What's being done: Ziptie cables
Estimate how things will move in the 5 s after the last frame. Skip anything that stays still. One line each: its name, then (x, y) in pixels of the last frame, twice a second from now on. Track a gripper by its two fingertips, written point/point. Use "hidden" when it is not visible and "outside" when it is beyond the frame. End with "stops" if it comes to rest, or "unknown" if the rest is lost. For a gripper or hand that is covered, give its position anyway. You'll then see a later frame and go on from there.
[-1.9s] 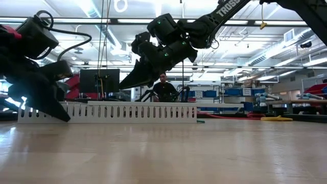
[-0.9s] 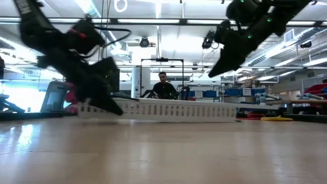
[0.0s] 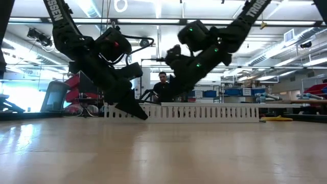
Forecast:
robot's left gripper: (146, 116)/(147, 118) (148, 113)/(150, 114) (149, 112)/(151, 113) (152, 108)/(156, 108) (154, 112)/(157, 113) (154, 113)/(156, 114) (154, 113)/(157, 114) (154, 113)/(157, 114) (155, 112)/(157, 113) (148, 116)/(149, 117) (140, 102)/(142, 101)
robot's right gripper: (159, 103)/(159, 103) (172, 81)/(172, 81) (179, 84)/(179, 84) (179, 84)/(179, 84) (180, 85)/(180, 85) (173, 106)/(173, 106) (160, 84)/(160, 84) (157, 106)/(157, 106) (162, 78)/(162, 78) (168, 77)/(168, 77) (170, 79)/(170, 79)

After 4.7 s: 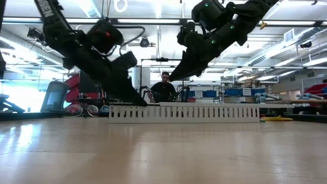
white cable duct cover: (227, 105) (227, 105) (227, 105) (228, 105) (228, 105) (228, 105) (228, 105) (226, 105) (223, 105) (220, 105) (219, 105)
robot's left gripper: (145, 106)/(146, 106) (142, 105)/(144, 104) (145, 111)/(145, 112) (145, 110)/(146, 111) (145, 110)/(146, 111) (146, 109)/(147, 110) (148, 104)/(150, 106) (153, 110)/(156, 113) stops
robot's right gripper: (169, 78)/(169, 78) (169, 79)/(169, 79) (170, 79)/(170, 79) (181, 92)/(181, 92) (146, 99)/(146, 99) (173, 78)/(173, 78) (176, 80)/(176, 80) (176, 81)/(176, 81) (183, 90)/(183, 90) (152, 105)/(152, 105) (155, 82)/(155, 82)

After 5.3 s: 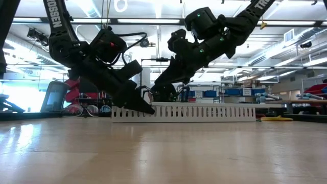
white cable duct cover: (218, 105) (216, 104) (217, 105) (217, 105) (217, 105) (217, 105) (217, 105) (217, 105) (215, 105) (211, 104) (207, 104)
robot's left gripper: (151, 110)/(154, 112) (152, 109)/(155, 111) (152, 110)/(156, 110) (151, 111)/(156, 109) (143, 106)/(146, 107) (142, 109)/(145, 109) (141, 110)/(144, 111) (141, 111)/(143, 112) (140, 111)/(143, 112) (141, 111)/(143, 112) (143, 107)/(146, 107)
robot's right gripper: (155, 82)/(155, 82) (155, 82)/(155, 82) (155, 83)/(155, 83) (155, 83)/(155, 83) (156, 85)/(156, 85) (158, 86)/(158, 86) (166, 97)/(166, 97) (170, 94)/(170, 94) (156, 106)/(156, 106) (153, 70)/(153, 70) (158, 76)/(158, 76)

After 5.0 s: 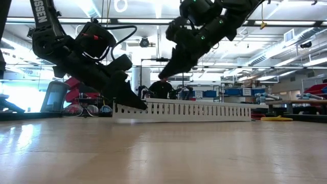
white cable duct cover: (207, 104) (207, 105) (207, 105) (208, 105) (208, 105) (205, 105) (201, 105) stops
robot's left gripper: (143, 107)/(146, 107) (143, 108)/(146, 107) (137, 103)/(139, 102) (129, 105)/(130, 106) (132, 110)/(134, 113) (132, 110)/(134, 113) (132, 110)/(134, 113) (132, 110)/(134, 113) (132, 109)/(134, 112) (133, 108)/(135, 112) (136, 112)/(139, 116)
robot's right gripper: (158, 76)/(158, 76) (170, 93)/(170, 93) (169, 92)/(169, 92) (169, 92)/(169, 92) (169, 92)/(169, 92) (167, 90)/(167, 90) (137, 105)/(137, 105) (170, 103)/(170, 103) (143, 82)/(143, 82) (165, 82)/(165, 82) (164, 82)/(164, 82)

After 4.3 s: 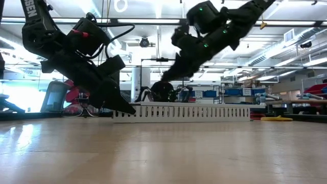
white cable duct cover: (203, 105) (202, 105) (201, 105) (200, 105) (199, 105) (199, 105) (198, 105) (198, 105) (198, 105) (197, 105) (191, 105)
robot's left gripper: (133, 108)/(135, 112) (134, 109)/(136, 113) (137, 112)/(139, 115) (136, 112)/(139, 115) (136, 112)/(139, 116) (132, 104)/(134, 107) (123, 111)/(124, 113) (127, 114)/(130, 118) stops
robot's right gripper: (160, 78)/(160, 78) (164, 81)/(164, 81) (170, 89)/(170, 89) (171, 109)/(171, 109) (149, 77)/(149, 77) (152, 79)/(152, 79) (152, 80)/(152, 80) (153, 82)/(153, 82) (165, 92)/(165, 92) (207, 97)/(207, 97) (174, 99)/(174, 99)

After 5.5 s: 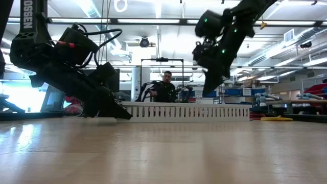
white cable duct cover: (187, 105) (187, 105) (187, 105) (187, 105) (186, 105) (177, 104) (173, 104) stops
robot's left gripper: (128, 114)/(130, 117) (128, 114)/(130, 117) (128, 113)/(130, 117) (120, 115)/(122, 118) (121, 116)/(121, 118) stops
robot's right gripper: (203, 94)/(203, 94) (165, 88)/(165, 88) (171, 76)/(171, 76) (188, 92)/(188, 92) (188, 92)/(188, 92) (185, 106)/(185, 106) (185, 98)/(185, 98) (206, 108)/(206, 108) (217, 111)/(217, 111) (199, 89)/(199, 89) (221, 109)/(221, 109)

